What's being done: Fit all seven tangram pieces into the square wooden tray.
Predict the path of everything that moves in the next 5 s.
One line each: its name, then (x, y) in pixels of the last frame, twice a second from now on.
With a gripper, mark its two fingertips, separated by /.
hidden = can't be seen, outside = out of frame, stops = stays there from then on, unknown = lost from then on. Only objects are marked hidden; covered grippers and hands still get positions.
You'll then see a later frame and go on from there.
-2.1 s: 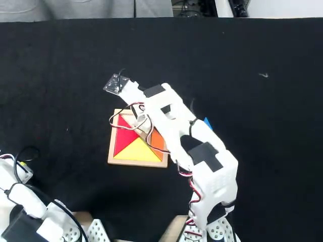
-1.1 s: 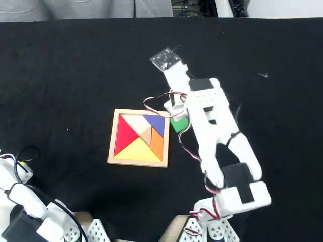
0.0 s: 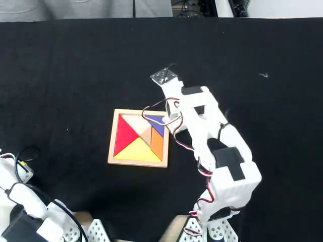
right gripper: (174, 128)/(188, 120) (161, 128)/(174, 119) (149, 128)/(161, 119) (136, 129)/(148, 118) (134, 130)/(146, 120) (134, 131)/(147, 120) (130, 118)/(140, 110) (130, 122)/(137, 115) (130, 120)/(137, 114) (158, 117)/(166, 112) (187, 114)/(195, 110)

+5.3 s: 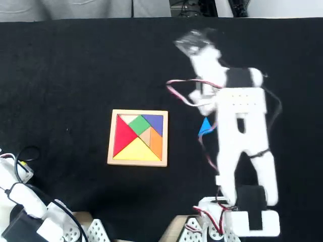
small blue triangle piece: (205, 128) (205, 128) (203, 129) (194, 129) (188, 128) (187, 128) hidden hidden hidden hidden hidden
right gripper: (203, 112)/(213, 108) (217, 120)/(225, 116) (212, 127)/(220, 123) (200, 128)/(207, 123) (191, 132)/(196, 123) (187, 136)/(189, 122) (185, 135)/(187, 122) (186, 134)/(187, 123) (186, 133)/(188, 124) (186, 133)/(188, 125) (186, 125)/(189, 117)

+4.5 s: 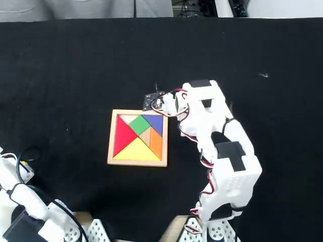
left gripper: (24, 174)/(21, 171) (24, 174)/(21, 171) (24, 174)/(21, 171) (24, 174)/(21, 171) (24, 174)/(21, 171) (24, 174)/(21, 171) (24, 174)/(21, 171) (43, 165)/(40, 162) (76, 149)/(73, 148) (100, 143)/(96, 143) (110, 147)/(107, 146)
right gripper: (186, 133)/(188, 125) (186, 125)/(189, 117) (163, 124)/(166, 116) (140, 123)/(143, 115) (127, 123)/(129, 114) (126, 122)/(129, 112) (136, 103)/(141, 93) (164, 106)/(170, 99) (184, 132)/(189, 128) (194, 151)/(198, 149) (194, 153)/(198, 151)

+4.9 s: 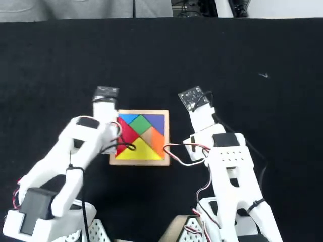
green square piece: (140, 125) (149, 124) (149, 124) (147, 123) stops
small blue triangle piece: (129, 117) (136, 119) (136, 119) (134, 118) stops
square wooden tray: (140, 138) (151, 137) (151, 137) (148, 136) stops
large red triangle piece: (125, 137) (135, 138) (135, 138) (132, 136) stops
large yellow triangle piece: (139, 151) (150, 151) (150, 151) (147, 150) stops
purple triangle piece: (157, 122) (165, 119) (165, 119) (163, 119) stops
orange parallelogram piece: (158, 142) (169, 139) (169, 139) (166, 139) stops
small tan triangle piece: (148, 136) (158, 135) (158, 135) (155, 134) stops
left gripper: (111, 147)/(107, 146) (108, 146)/(104, 145) (77, 140)/(74, 140) (69, 122)/(65, 123) (51, 88)/(47, 89) (42, 90)/(38, 90) (59, 114)/(55, 113) (68, 123)/(64, 123) (73, 140)/(69, 140) (77, 164)/(74, 164) (78, 168)/(74, 169)
right gripper: (194, 153)/(198, 151) (194, 153)/(198, 151) (187, 154)/(191, 152) (189, 142)/(193, 140) (195, 103)/(201, 99) (211, 100)/(217, 98) (210, 116)/(216, 115) (207, 119)/(211, 118) (203, 130)/(208, 129) (202, 153)/(206, 152) (204, 163)/(208, 162)

